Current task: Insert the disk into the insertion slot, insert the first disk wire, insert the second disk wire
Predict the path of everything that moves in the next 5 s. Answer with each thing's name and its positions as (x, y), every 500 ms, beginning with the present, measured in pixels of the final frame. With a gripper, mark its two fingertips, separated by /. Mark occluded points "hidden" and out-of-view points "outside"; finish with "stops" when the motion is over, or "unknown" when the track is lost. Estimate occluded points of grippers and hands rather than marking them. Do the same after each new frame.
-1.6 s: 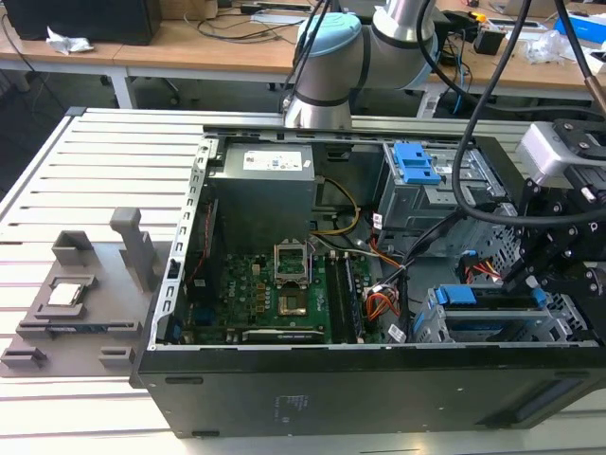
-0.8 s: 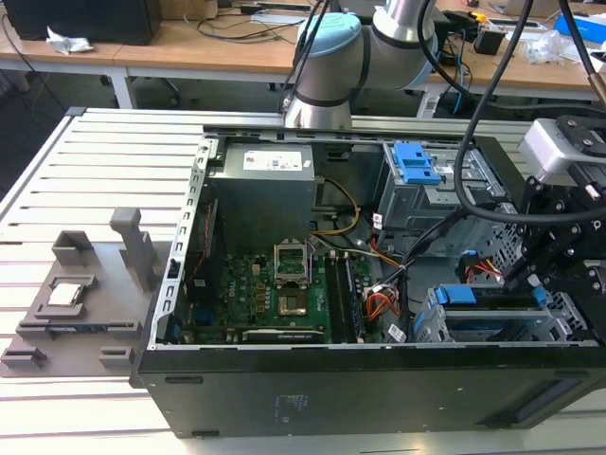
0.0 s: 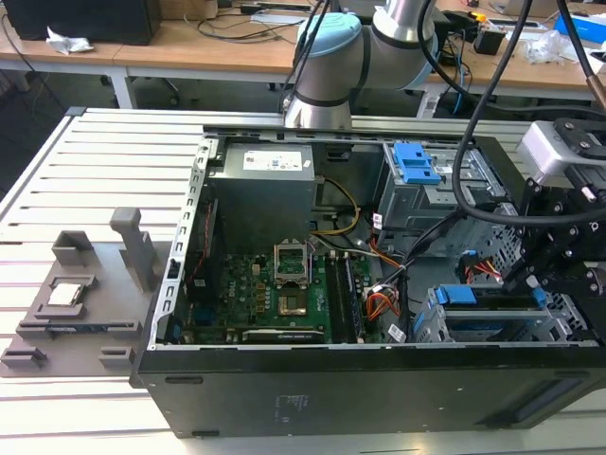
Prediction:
gripper: (518, 275)/(521, 281) (517, 276)/(520, 282) (518, 275)/(521, 281) (518, 274)/(521, 280) (518, 274)/(521, 280) (518, 275)/(521, 281) (516, 277)/(519, 283) (515, 279)/(518, 285) (513, 276)/(519, 288) (522, 265)/(528, 277) (538, 249)/(540, 253)

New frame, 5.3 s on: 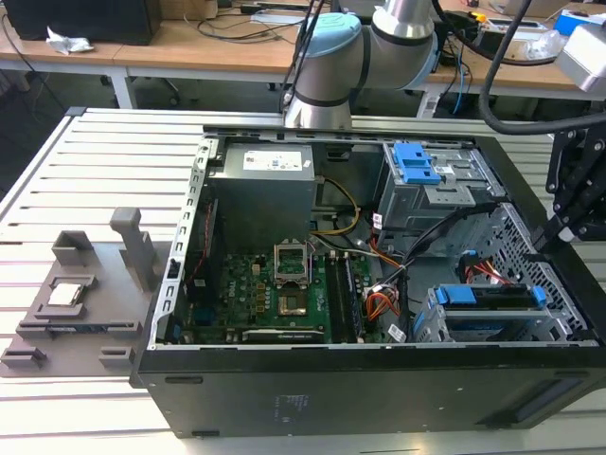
gripper: (548, 240)/(548, 240) (548, 240)/(548, 240) (548, 240)/(548, 240) (548, 239)/(549, 240) (543, 232)/(553, 248) (532, 235)/(542, 251) (517, 240)/(526, 256) (481, 237)/(488, 252) (464, 238)/(471, 252) (464, 245)/(471, 259) (469, 247)/(476, 261)

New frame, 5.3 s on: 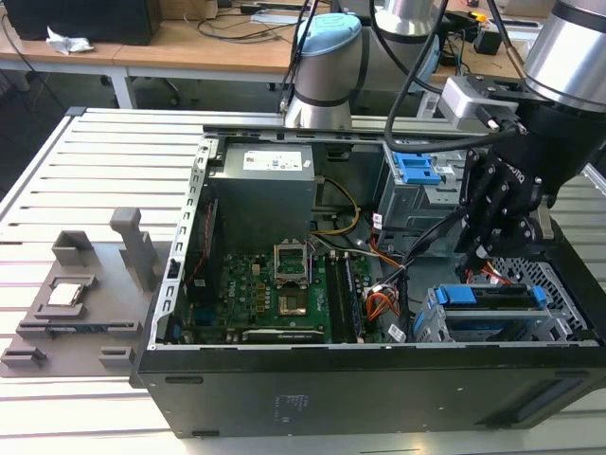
blue disk data cable with black plug: (467, 263) (465, 263) (464, 263) (465, 264) (469, 271) (473, 276) (478, 277) (482, 278) stops
gripper: (470, 247)/(478, 261) (470, 247)/(478, 261) (472, 251)/(475, 257) (474, 254)/(477, 260) (480, 269)/(483, 275) (485, 270)/(488, 277) (494, 271)/(497, 277) stops

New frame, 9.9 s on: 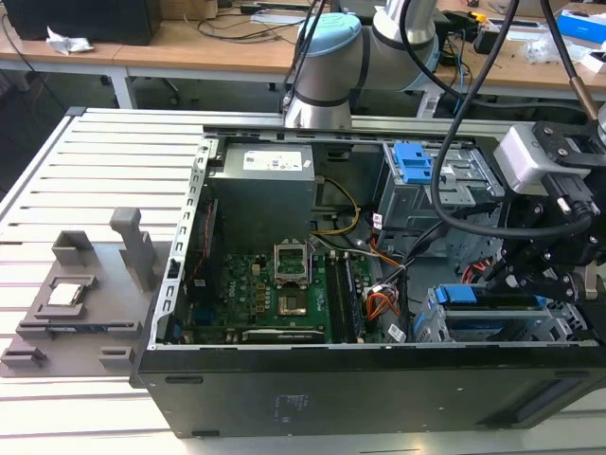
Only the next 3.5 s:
gripper: (501, 275)/(502, 279) (502, 273)/(503, 277) (500, 275)/(502, 279) (499, 277)/(501, 282) (499, 279)/(501, 283) (500, 269)/(507, 284) (511, 247)/(515, 256) (518, 240)/(519, 241)

